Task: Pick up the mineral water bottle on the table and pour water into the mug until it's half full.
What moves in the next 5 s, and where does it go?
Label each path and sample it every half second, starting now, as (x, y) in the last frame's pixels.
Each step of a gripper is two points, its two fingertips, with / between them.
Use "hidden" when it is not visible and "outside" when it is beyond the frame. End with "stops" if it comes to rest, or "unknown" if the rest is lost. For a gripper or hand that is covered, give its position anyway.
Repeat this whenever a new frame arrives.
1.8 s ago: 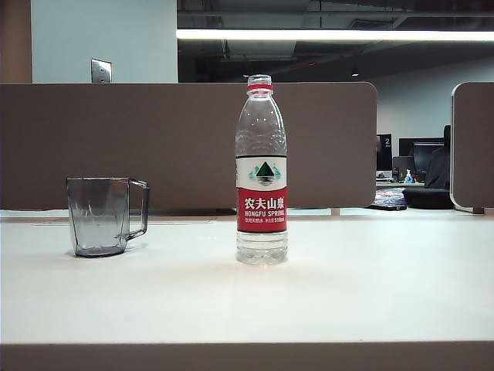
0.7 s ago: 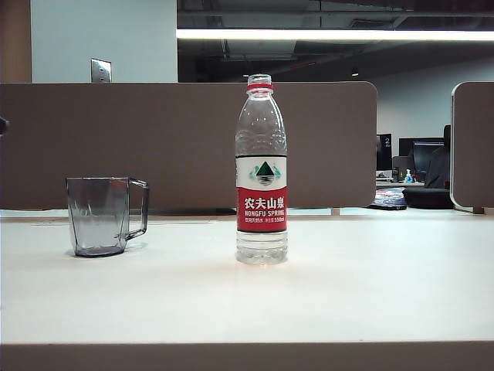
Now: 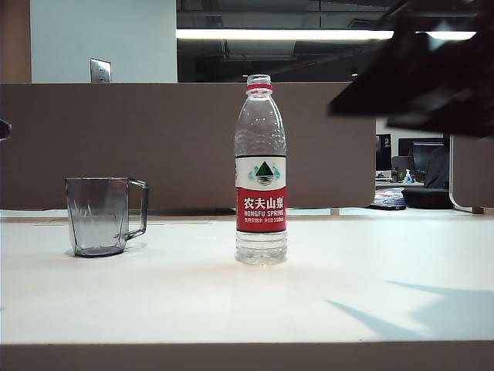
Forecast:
clear water bottle with red and white label: (261, 170) (261, 170) (261, 170) (264, 171) (265, 171) (264, 170) (246, 157) (221, 141) (204, 150) (186, 160) (179, 167)
robot's left gripper: (4, 130)/(4, 130) (4, 130)/(4, 130) (4, 130)/(4, 130) (4, 129)/(4, 129) (3, 125)/(3, 125) (3, 125)/(3, 125) outside outside stops
robot's right gripper: (339, 98)/(393, 113) (243, 161)/(294, 162) (230, 185)/(280, 183) (232, 185)/(279, 184) (237, 185)/(275, 184) (239, 185)/(273, 184) (224, 171)/(256, 165) (208, 161)/(230, 152) (195, 172)/(216, 158) (182, 187)/(199, 168) (183, 192)/(194, 167)

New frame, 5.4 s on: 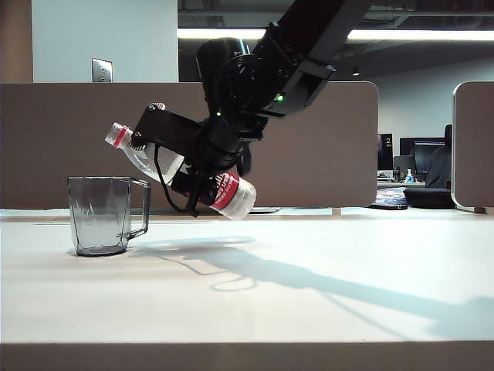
clear water bottle with red and white label: (181, 169) (180, 160) (183, 164) (184, 165) (183, 160) (183, 157) (184, 156) (186, 155) stops
robot's right gripper: (185, 193)/(195, 168) (188, 183)/(193, 156) (193, 187)/(193, 159) (197, 185)/(195, 157) (197, 180)/(193, 152) (197, 174)/(192, 146) (198, 174)/(192, 146) (200, 171)/(194, 144) stops

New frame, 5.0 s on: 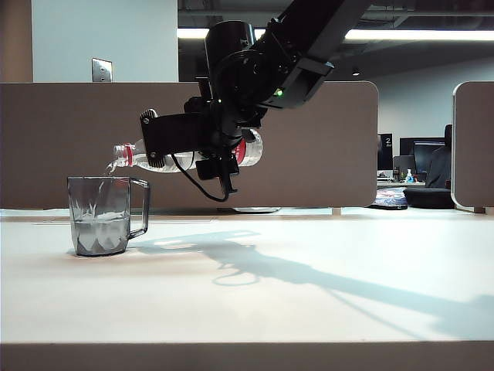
clear water bottle with red and white label: (188, 152) (188, 152) (188, 151) (188, 150) (196, 147) (206, 142) (212, 164) (217, 168) (228, 170) stops
robot's right gripper: (202, 168)/(196, 140) (202, 168)/(196, 140) (202, 168)/(196, 140) (197, 169)/(196, 140) (204, 169)/(214, 144) (205, 164)/(224, 145) (213, 179)/(233, 171) (194, 188)/(217, 185) (220, 182)/(244, 185) (196, 186)/(248, 192) (209, 177)/(261, 184)

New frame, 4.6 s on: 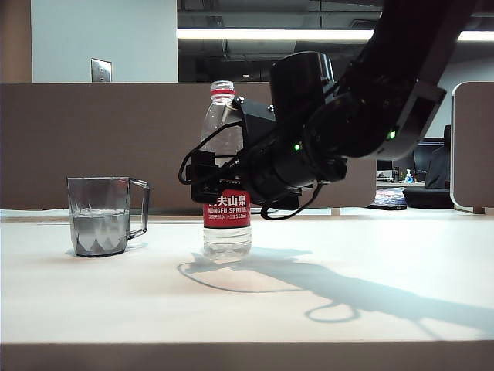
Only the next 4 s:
robot's right gripper: (195, 192)/(246, 197) (217, 169)/(270, 177) (276, 97)/(294, 108) (305, 102)/(306, 103) (309, 93)/(310, 94) (479, 49)/(481, 50) outside outside outside

